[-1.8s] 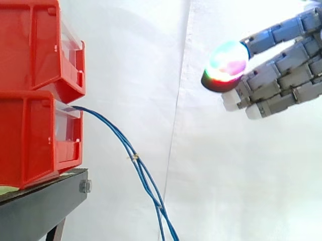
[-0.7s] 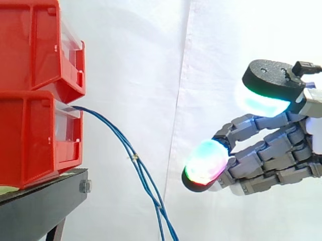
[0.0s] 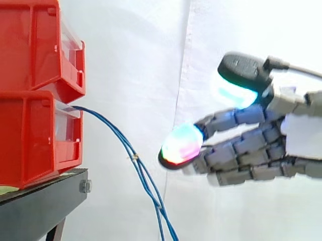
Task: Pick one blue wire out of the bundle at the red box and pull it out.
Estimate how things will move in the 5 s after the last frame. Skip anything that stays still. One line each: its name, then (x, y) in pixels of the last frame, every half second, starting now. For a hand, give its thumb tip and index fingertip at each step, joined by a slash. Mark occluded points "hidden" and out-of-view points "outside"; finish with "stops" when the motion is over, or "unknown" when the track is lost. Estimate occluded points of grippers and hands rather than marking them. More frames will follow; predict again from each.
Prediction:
blue wire: (139, 162) (139, 162) (139, 162) (139, 162) (139, 162) (148, 161) (146, 161) (143, 162) (142, 162) (144, 161) (145, 161)
blue wire: (140, 161) (140, 161) (140, 161) (140, 161) (140, 161) (149, 162) (146, 162) stops
blue wire: (134, 163) (134, 163) (134, 163) (134, 163) (134, 163) (145, 163) (142, 163) (139, 163) (137, 163) (139, 163) (140, 163)
five-fingered robot hand: (220, 89)/(173, 151) (204, 106)/(153, 155) (179, 134)/(127, 174) (153, 164)/(100, 200) (147, 165)/(95, 202) (147, 148)/(103, 176) (147, 158)/(110, 182) (149, 176)/(115, 198) (150, 173)/(118, 199) (145, 162)/(117, 186) (141, 155)/(115, 177)

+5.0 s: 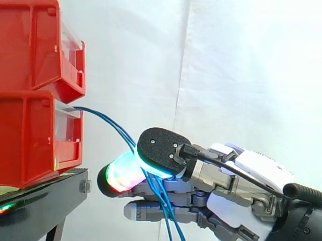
blue wire: (145, 161) (149, 157) (172, 140) (173, 147) (177, 150) (187, 140) (191, 138) (192, 137) (192, 135) stops
blue wire: (144, 162) (148, 158) (173, 142) (174, 149) (177, 152) (187, 142) (191, 139) (192, 137) (190, 134) stops
blue wire: (140, 163) (145, 159) (169, 141) (171, 150) (175, 154) (181, 150) (142, 158) (135, 160) stops
five-fingered robot hand: (141, 155)/(115, 177) (142, 142)/(115, 164) (144, 109)/(122, 134) (150, 124)/(133, 151) (156, 133)/(143, 160) (161, 126)/(149, 147) (162, 125)/(152, 143) (162, 106)/(153, 142) (162, 105)/(154, 142) (162, 110)/(154, 142) (162, 110)/(155, 142)

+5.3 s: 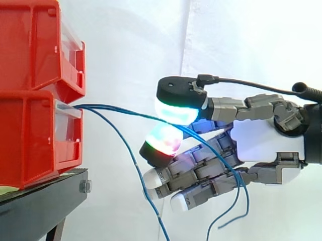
blue wire: (192, 133) (193, 138) (191, 139) (192, 137) (195, 135) (199, 134) (198, 134) (189, 136) (185, 137) (186, 137) (190, 134)
blue wire: (191, 133) (190, 138) (188, 139) (189, 139) (192, 138) (198, 137) (195, 136) (186, 138) (181, 140) (183, 140) (187, 137)
five-fingered robot hand: (163, 110)/(156, 143) (166, 110)/(161, 145) (166, 111)/(161, 146) (165, 111)/(161, 145) (166, 111)/(163, 144) (170, 110)/(168, 142) (171, 108)/(167, 142) (171, 103)/(164, 146) (172, 112)/(162, 149) (172, 120)/(161, 147) (170, 114)/(160, 140)

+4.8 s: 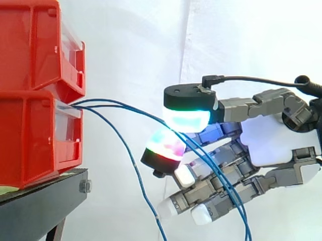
blue wire: (187, 137) (195, 130) (195, 130) (199, 127) (205, 123) (204, 123) (206, 124) (209, 124) (213, 124) (215, 124) (214, 132)
blue wire: (184, 141) (192, 133) (192, 133) (194, 129) (196, 125) (194, 126) (196, 126) (199, 126) (202, 126) (204, 127) (198, 135)
five-fingered robot hand: (172, 119)/(161, 146) (168, 105)/(158, 132) (169, 106)/(158, 132) (170, 100)/(162, 128) (170, 97)/(165, 122) (170, 94)/(164, 123) (166, 81)/(164, 122) (166, 85)/(165, 122) (166, 90)/(166, 122) (166, 93)/(166, 122) (169, 105)/(169, 134)

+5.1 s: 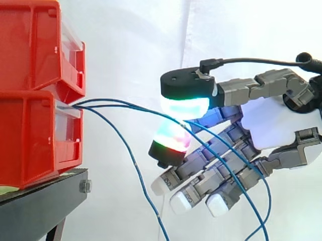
blue wire: (213, 134) (216, 136) (220, 124) (220, 130) (213, 144) (211, 144) (210, 144) stops
blue wire: (196, 137) (193, 138) (153, 153) (151, 152) stops
five-fingered robot hand: (170, 108)/(170, 137) (174, 114)/(174, 140) (182, 108)/(184, 132) (192, 118)/(196, 142) (197, 135)/(200, 160) (194, 135)/(196, 159) (191, 134)/(192, 159) stops

